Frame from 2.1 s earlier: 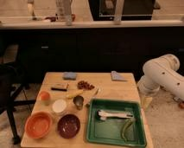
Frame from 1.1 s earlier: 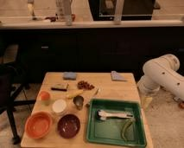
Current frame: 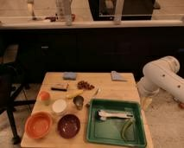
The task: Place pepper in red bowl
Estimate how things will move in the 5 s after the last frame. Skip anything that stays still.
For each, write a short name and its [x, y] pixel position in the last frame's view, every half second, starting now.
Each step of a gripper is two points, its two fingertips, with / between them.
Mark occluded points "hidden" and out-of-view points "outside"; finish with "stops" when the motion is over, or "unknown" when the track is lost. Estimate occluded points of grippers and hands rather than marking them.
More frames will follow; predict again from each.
robot's right gripper: [141, 109]/[136, 87] [139, 116]/[128, 94] [136, 121]/[121, 101] [134, 123]/[119, 105] [134, 123]/[119, 105] [133, 126]/[117, 109] [134, 129]/[118, 112] [135, 132]/[120, 114] [135, 134]/[120, 116] [135, 136]/[120, 117] [134, 137]/[120, 120]

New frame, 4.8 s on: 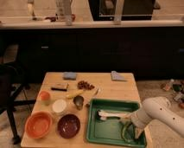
green chili pepper: [126, 129] [126, 129] [124, 128] [122, 127] [119, 126] [110, 122] [108, 121] [102, 120] [93, 119] [85, 117] [74, 116]
robot's right gripper: [135, 137]/[120, 119] [132, 135]/[121, 123] [129, 130]/[127, 127] [127, 127]/[126, 126] [121, 123]/[120, 122] [112, 119]/[111, 117] [110, 118]/[109, 117] [109, 118]/[108, 117] [97, 116]/[96, 115] [85, 114]/[84, 113] [76, 112]/[75, 111]

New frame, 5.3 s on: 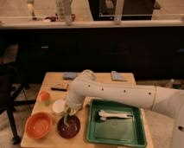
green chili pepper: [66, 116] [66, 117] [58, 116] [51, 115] [46, 117] [41, 119] [41, 121] [40, 122] stops
robot's right gripper: [68, 112]/[67, 112] [66, 113]/[65, 112] [64, 111]/[63, 110] [52, 111]/[51, 110] [41, 115]/[40, 114] [40, 116]/[38, 116] [39, 118]/[37, 118] [38, 120]/[37, 119] [37, 120]/[36, 120] stops

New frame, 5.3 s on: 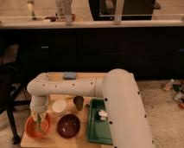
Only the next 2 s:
green chili pepper: [39, 123] [39, 123] [39, 123] [40, 123] [43, 122]
robot's right gripper: [37, 121]/[35, 121] [37, 121]/[36, 121] [42, 122]/[30, 121] [48, 122]/[25, 120] [48, 122]/[25, 120]

